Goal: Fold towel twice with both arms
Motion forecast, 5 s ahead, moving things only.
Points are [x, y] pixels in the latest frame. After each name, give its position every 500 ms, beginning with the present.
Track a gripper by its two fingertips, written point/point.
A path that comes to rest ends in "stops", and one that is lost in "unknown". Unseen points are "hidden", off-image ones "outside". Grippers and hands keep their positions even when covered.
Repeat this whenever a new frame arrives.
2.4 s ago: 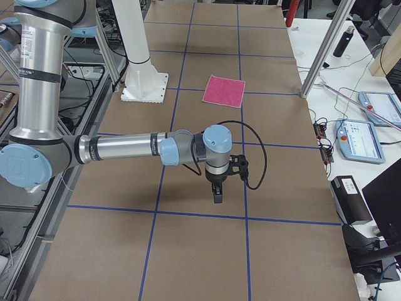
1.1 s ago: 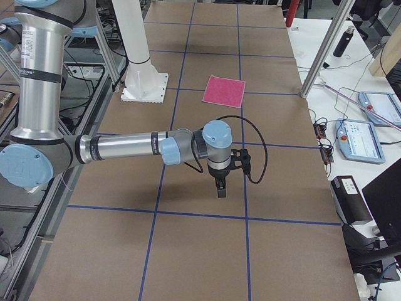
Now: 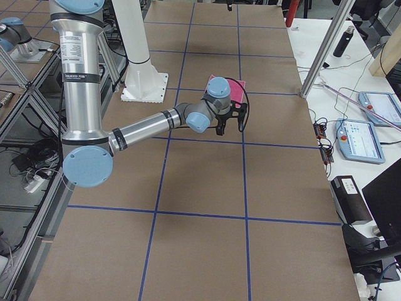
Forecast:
robot's left gripper: [228, 10]/[229, 11] [228, 28]/[232, 29] [226, 48]/[230, 49] [219, 61]/[224, 62] [214, 69]/[218, 72] [210, 75]/[213, 77] stops
robot's right gripper: [227, 117]/[222, 133] [221, 92]/[214, 106] [215, 85]/[208, 98] [216, 86]/[209, 98] [215, 87]/[208, 99] [215, 87]/[207, 99] [215, 87]/[207, 99] [215, 87]/[207, 100] [215, 88]/[207, 100] [209, 95]/[201, 106] [205, 95]/[196, 104]

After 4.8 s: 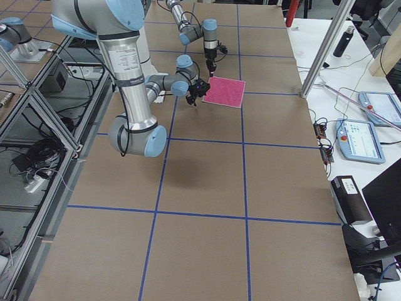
pink and grey towel: [224, 92] [224, 92] [224, 92] [224, 92] [224, 92] [224, 92] [224, 92] [224, 92] [221, 91] [217, 90] [215, 90]
robot's left gripper: [211, 77]/[211, 77] [211, 77]/[211, 77] [211, 76]/[211, 77] [211, 76]/[211, 76] [211, 76]/[211, 76] [211, 76]/[211, 76] [211, 76]/[211, 76] [211, 76]/[211, 76] [211, 76]/[211, 76] [207, 71]/[207, 72] [201, 68]/[201, 68]
robot's right gripper: [205, 95]/[196, 105] [206, 95]/[198, 103] [207, 94]/[199, 101] [208, 94]/[201, 100] [209, 96]/[201, 102] [209, 96]/[202, 101] [207, 97]/[205, 99] [207, 97]/[205, 98] [206, 97]/[206, 97] [203, 94]/[203, 94] [200, 91]/[199, 91]

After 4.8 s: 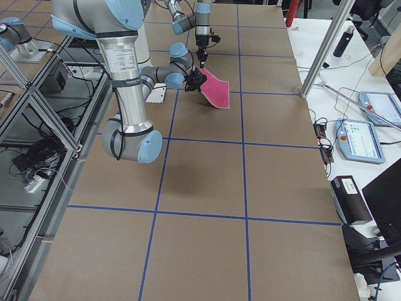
robot's left gripper: [202, 68]/[202, 68] [203, 71]/[203, 71] [209, 74]/[209, 74] [213, 72]/[213, 73] [217, 74]/[217, 74] [220, 75]/[220, 75] [220, 75]/[220, 75] [223, 71]/[227, 73] [223, 69]/[229, 72] [217, 71]/[224, 74] [213, 75]/[219, 78]
robot's right gripper: [200, 91]/[200, 91] [203, 94]/[203, 94] [210, 96]/[210, 96] [214, 96]/[214, 96] [217, 96]/[217, 96] [220, 96]/[220, 96] [222, 98]/[222, 98] [229, 97]/[226, 101] [234, 92]/[225, 103] [237, 96]/[232, 108] [240, 102]/[238, 114]

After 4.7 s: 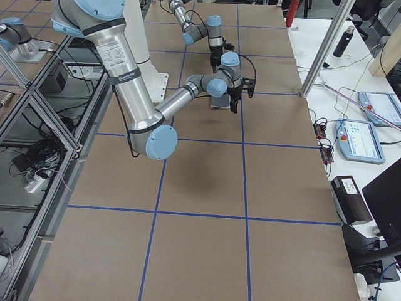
robot's left gripper: [215, 73]/[222, 75] [212, 77]/[218, 79] [212, 78]/[217, 80] [211, 79]/[215, 81] [211, 79]/[215, 81] [211, 79]/[215, 81] [211, 80]/[214, 81] [211, 80]/[214, 81] [212, 80]/[213, 81] [213, 80]/[213, 80] [215, 76]/[215, 76]

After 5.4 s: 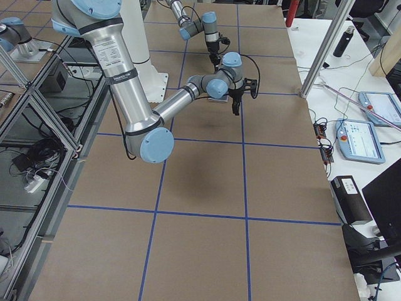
robot's left gripper: [216, 70]/[217, 70] [215, 68]/[215, 68] [216, 73]/[216, 73] [219, 78]/[219, 78] [218, 82]/[218, 82] [217, 85]/[217, 85] [214, 88]/[214, 88] [212, 89]/[212, 89] [212, 89]/[213, 90] [217, 82]/[220, 85] [224, 60]/[225, 65]
robot's right gripper: [239, 102]/[237, 115] [239, 102]/[237, 114] [239, 101]/[237, 114] [239, 101]/[237, 114] [239, 101]/[237, 114] [239, 101]/[237, 114] [239, 101]/[237, 114] [239, 102]/[237, 114] [239, 102]/[237, 114] [241, 103]/[239, 116] [249, 121]/[249, 135]

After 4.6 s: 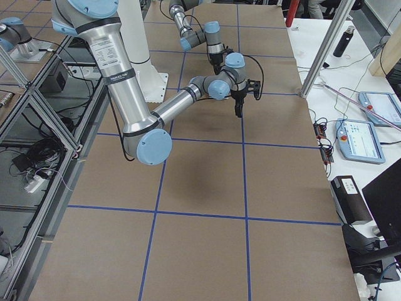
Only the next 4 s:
robot's left gripper: [219, 80]/[222, 83] [225, 55]/[225, 62] [228, 26]/[225, 34] [229, 3]/[225, 8] outside outside stops
robot's right gripper: [242, 104]/[240, 117] [250, 124]/[250, 139] [243, 153]/[247, 170] [221, 184]/[225, 204] [218, 189]/[219, 211] [216, 190]/[216, 212] [217, 185]/[216, 208] [219, 183]/[220, 205] [219, 183]/[220, 205]

